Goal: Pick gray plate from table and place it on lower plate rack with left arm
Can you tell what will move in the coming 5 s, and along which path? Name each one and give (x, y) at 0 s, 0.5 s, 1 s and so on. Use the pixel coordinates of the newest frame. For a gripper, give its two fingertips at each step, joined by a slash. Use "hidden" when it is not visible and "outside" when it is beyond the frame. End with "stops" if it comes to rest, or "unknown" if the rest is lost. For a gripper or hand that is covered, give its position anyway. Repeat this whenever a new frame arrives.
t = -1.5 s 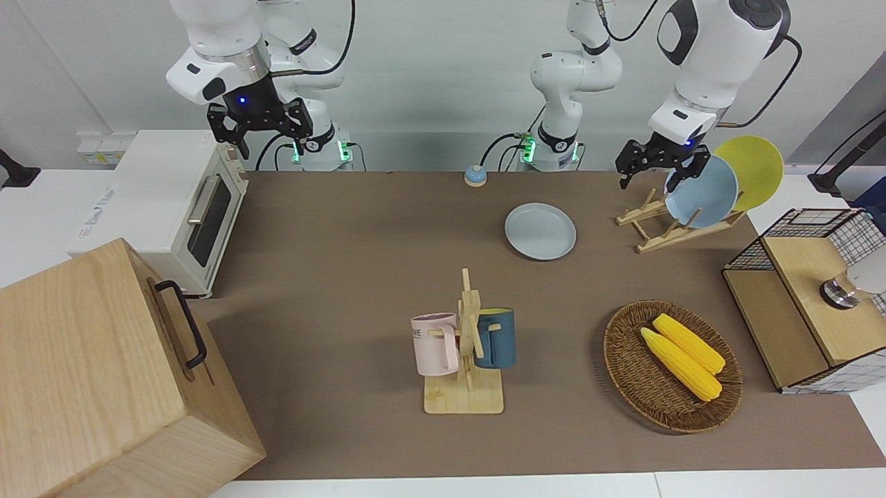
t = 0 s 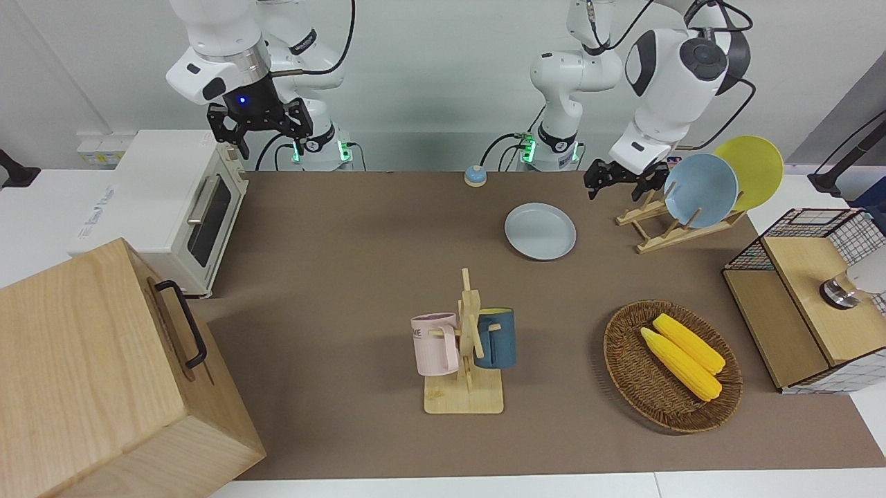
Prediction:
gray plate: (540, 231) (540, 231) (540, 231) (540, 231) (540, 231) (540, 231) (537, 232) (535, 232) (536, 226) (540, 215) (547, 203)
robot's left gripper: (593, 197)/(633, 198) (575, 209)/(612, 210) (564, 217)/(599, 218) (556, 221)/(590, 223) (553, 227)/(586, 228) (551, 234)/(583, 235) (557, 237)/(575, 238) (564, 238)/(567, 238) (565, 236)/(565, 236) (571, 224)/(571, 224) (579, 213)/(579, 213)

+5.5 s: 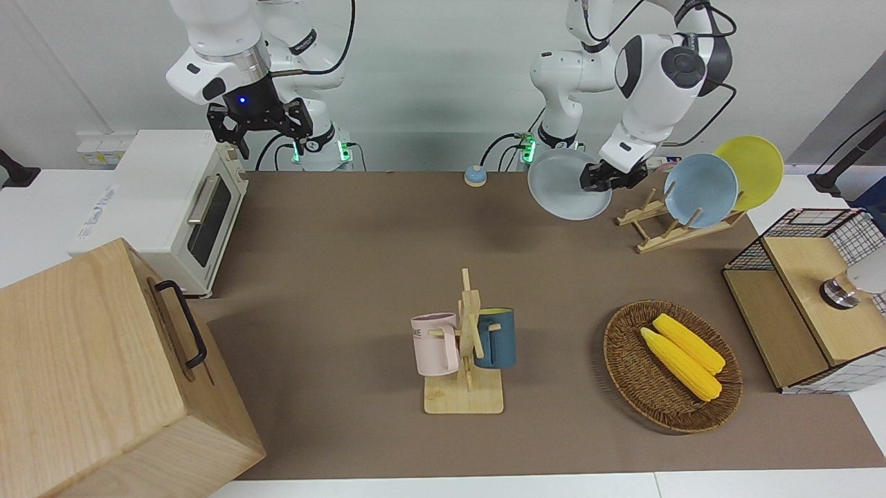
gray plate: (570, 184) (598, 175) (633, 160) (655, 157) (671, 160) (670, 169) (676, 171) (671, 183) (669, 192) (667, 197) (662, 203)
robot's left gripper: (603, 193)/(603, 193) (632, 180)/(632, 180) (671, 160)/(671, 160) (701, 148)/(701, 148) (715, 144)/(715, 144) (711, 147)/(711, 147) (714, 141)/(714, 141) (701, 150)/(701, 150) (697, 154)/(697, 154) (694, 160)/(694, 160) (688, 169)/(688, 169)

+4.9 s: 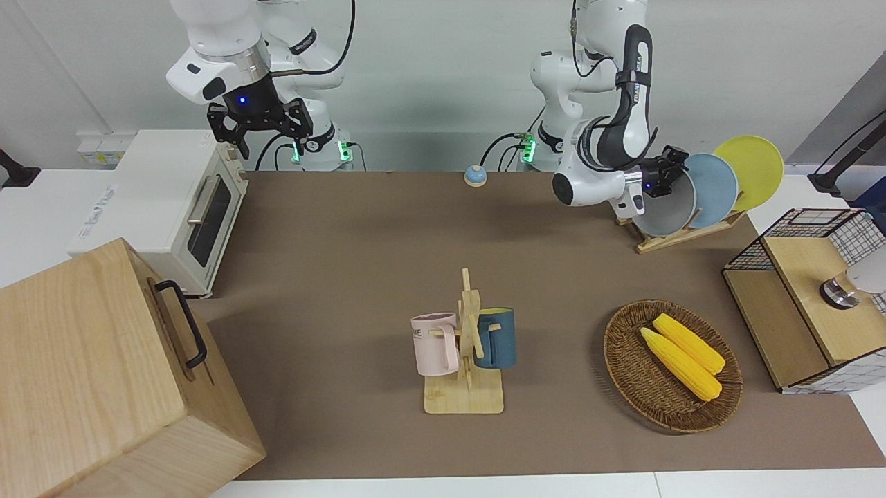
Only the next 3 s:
robot's left gripper: (689, 166)/(689, 166) (685, 174)/(689, 166) (676, 187)/(692, 156) (673, 187)/(699, 155) (645, 177)/(681, 147) (607, 157)/(649, 141) (606, 163)/(651, 160)

